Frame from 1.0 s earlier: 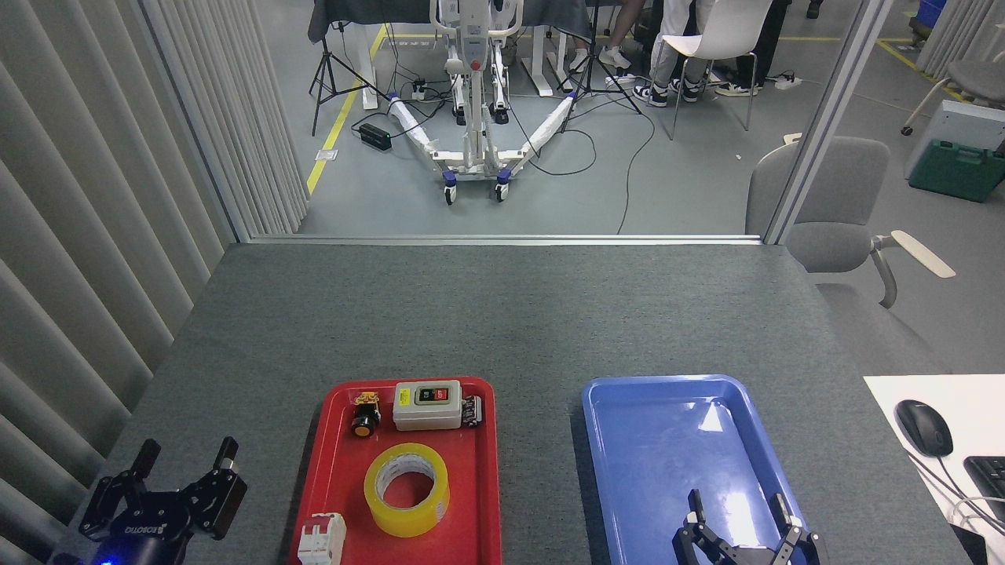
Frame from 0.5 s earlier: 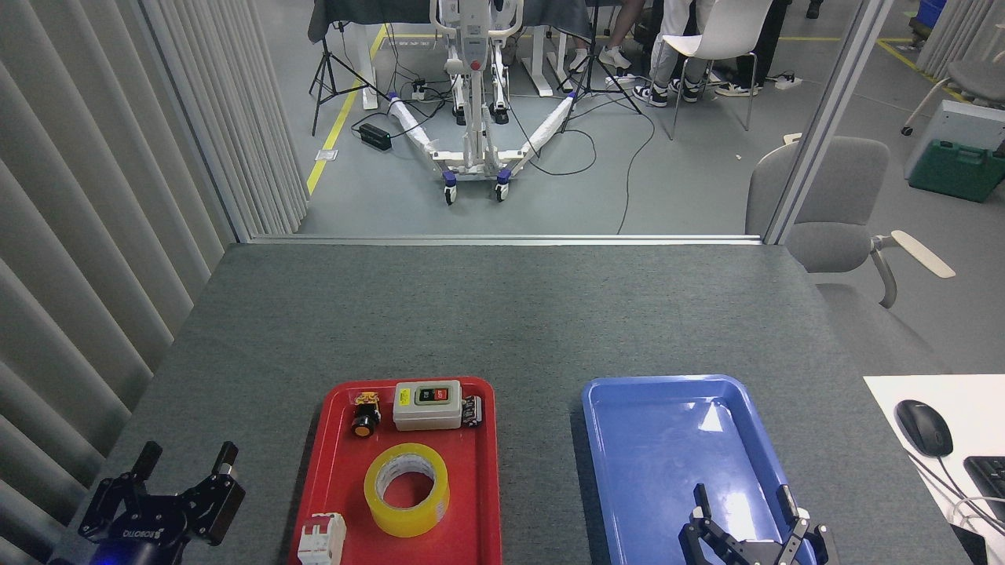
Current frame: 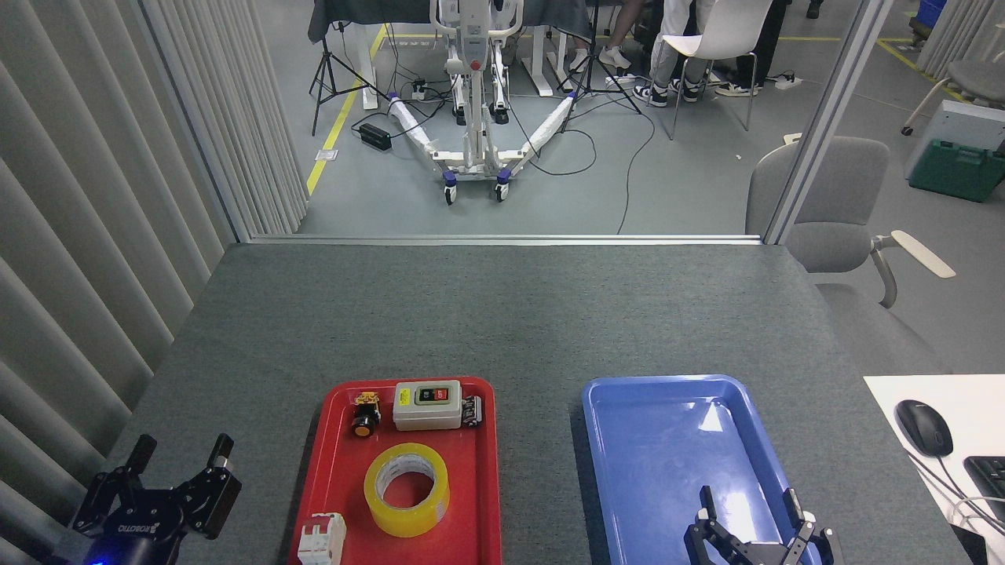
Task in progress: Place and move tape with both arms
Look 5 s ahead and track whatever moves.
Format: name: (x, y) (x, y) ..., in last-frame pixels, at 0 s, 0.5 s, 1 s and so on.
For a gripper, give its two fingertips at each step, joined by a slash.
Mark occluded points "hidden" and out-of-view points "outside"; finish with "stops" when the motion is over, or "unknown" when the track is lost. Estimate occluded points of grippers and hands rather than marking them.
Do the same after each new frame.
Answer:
yellow tape roll: (407, 490) (407, 490) (407, 490) (407, 490) (407, 490) (407, 490) (407, 490) (405, 505) (536, 436) (556, 429) (580, 454)
robot's left gripper: (152, 433)/(224, 432) (150, 432)/(222, 431) (214, 374)/(278, 391) (334, 367)/(376, 413) (362, 417)/(410, 442) (357, 450)/(405, 469) (375, 470)/(375, 470) (380, 481)/(380, 481) (514, 411)/(514, 411) (537, 417)/(537, 417) (561, 443)/(561, 443)
robot's right gripper: (785, 488)/(708, 486) (776, 489)/(699, 489) (767, 489)/(691, 489) (769, 486)/(697, 484) (779, 487)/(704, 484) (778, 485)/(702, 484) (785, 480)/(709, 479) (784, 473)/(707, 473) (779, 462)/(703, 463) (717, 480)/(661, 532) (678, 475)/(630, 534)

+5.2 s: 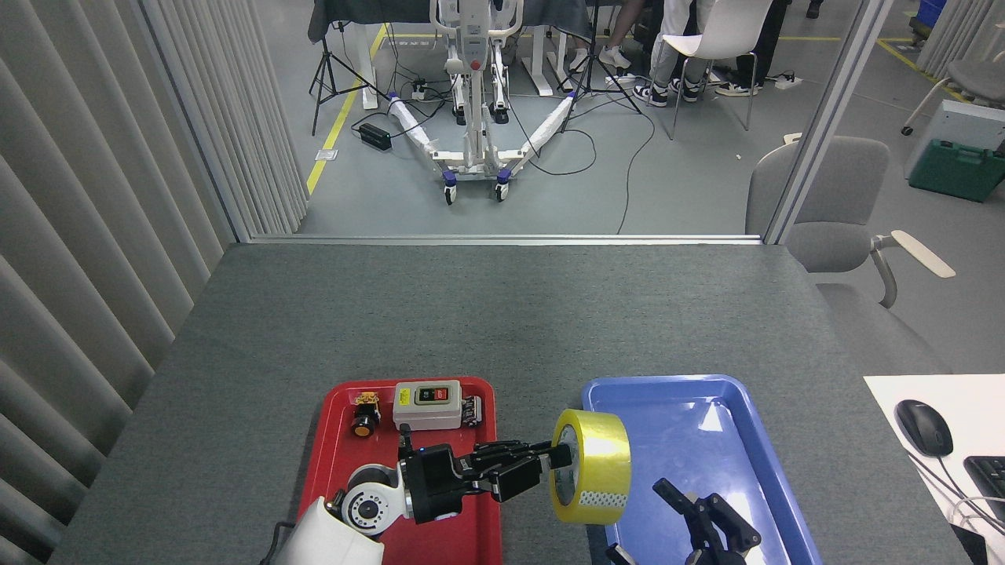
yellow tape roll: (590, 466) (607, 495) (641, 515) (691, 497) (746, 462) (734, 477) (720, 494) (726, 509) (722, 537) (715, 532) (714, 532)
robot's left gripper: (566, 449)/(566, 449) (577, 470)/(577, 470) (603, 492)/(614, 502) (557, 444)/(578, 467) (328, 378)/(374, 400) (247, 427)/(314, 428) (259, 420)/(326, 422) (252, 413)/(319, 414) (247, 418)/(314, 418) (243, 408)/(310, 408) (245, 403)/(314, 404)
robot's right gripper: (652, 482)/(612, 537) (628, 500)/(595, 552) (599, 542)/(599, 542) (647, 534)/(647, 534) (708, 469)/(708, 469) (699, 483)/(699, 483) (686, 502)/(686, 502) (731, 482)/(669, 493) (748, 434)/(682, 439) (776, 423)/(706, 422) (766, 424)/(696, 426)

